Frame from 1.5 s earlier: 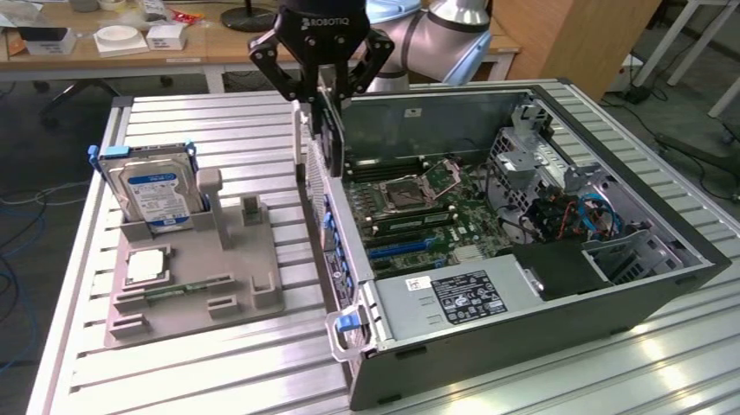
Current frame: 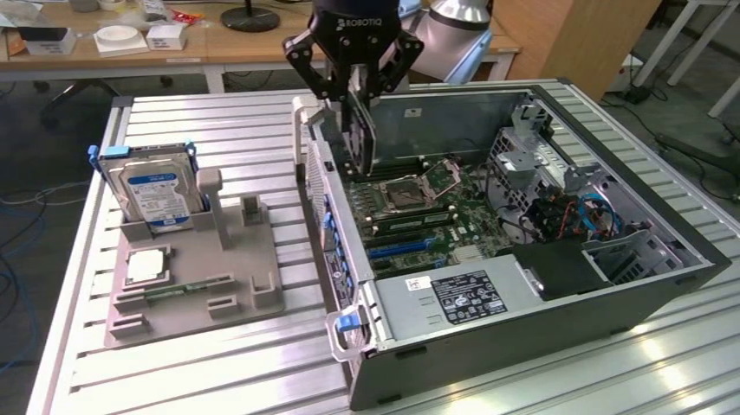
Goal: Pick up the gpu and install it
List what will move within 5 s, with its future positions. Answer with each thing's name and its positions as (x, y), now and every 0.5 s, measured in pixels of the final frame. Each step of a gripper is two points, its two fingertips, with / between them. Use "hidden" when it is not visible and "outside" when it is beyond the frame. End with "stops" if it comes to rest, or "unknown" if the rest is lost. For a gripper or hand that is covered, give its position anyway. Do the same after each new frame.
graphics card: (358, 120) (368, 119) (377, 119) (384, 118) (390, 118) (395, 117) (400, 116) (408, 116) (415, 115) (422, 115) (428, 114)
gripper: (358, 129)/(343, 131) (366, 128)/(352, 130) (375, 128)/(361, 130) (381, 127)/(366, 129) (386, 126)/(371, 128) (391, 126)/(377, 128) (396, 125)/(382, 127) (402, 125)/(388, 126) (410, 124)/(396, 126) (416, 123)/(403, 125) (422, 123)/(409, 124)

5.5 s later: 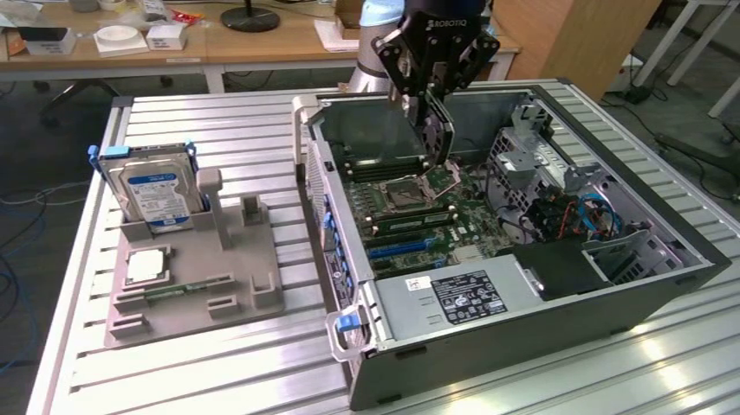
graphics card: (435, 114) (440, 114) (445, 113) (450, 113) stops
gripper: (428, 122)/(415, 124) (434, 122)/(421, 123) (440, 121)/(427, 123) (445, 121)/(432, 122) stops

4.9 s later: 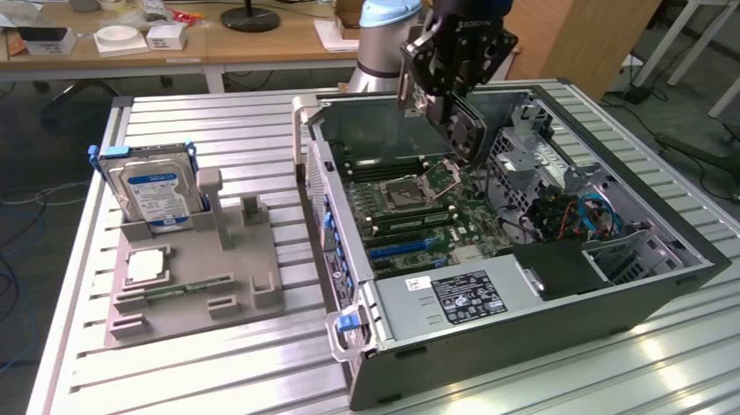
graphics card: (453, 113) (451, 113) (450, 112) (448, 112) (446, 111) (444, 110) (442, 110) (440, 109) stops

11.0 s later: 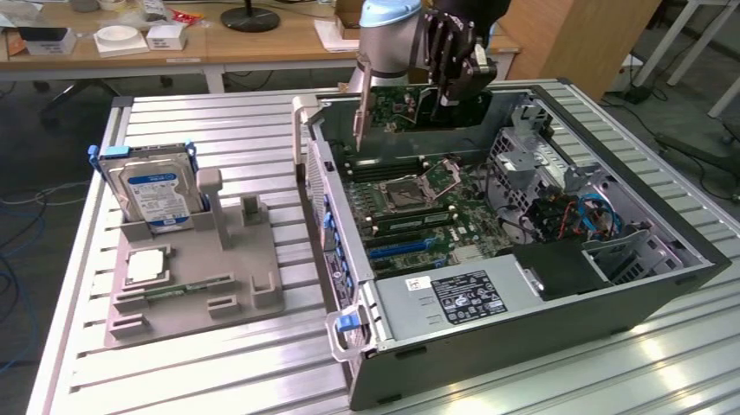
graphics card: (422, 107) (421, 111) (421, 114) (420, 118) (420, 120) (420, 120) (420, 121) (420, 121) (419, 124) (418, 128) (417, 132)
gripper: (433, 111)/(437, 120) (432, 114)/(437, 123) (431, 119)/(435, 128) (430, 122)/(435, 131) (429, 124)/(434, 133) (429, 125)/(434, 134) (429, 125)/(434, 134) (429, 125)/(434, 134) (429, 128)/(433, 137) (428, 131)/(433, 140) (428, 134)/(432, 143)

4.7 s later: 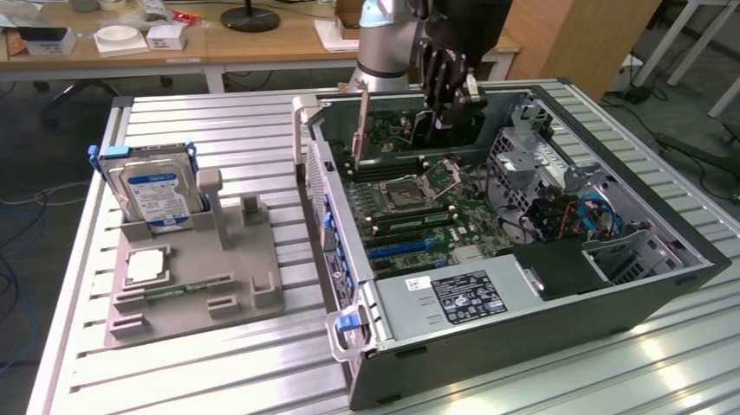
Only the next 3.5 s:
graphics card: (417, 129) (417, 133) (416, 137) (416, 141) (416, 145) (415, 151) (415, 155) (415, 158)
gripper: (428, 132)/(433, 141) (427, 136)/(432, 145) (427, 139)/(432, 148) (427, 143)/(432, 152) (428, 147)/(432, 156) (428, 151)/(432, 160) (427, 156)/(432, 166) (428, 161)/(433, 170)

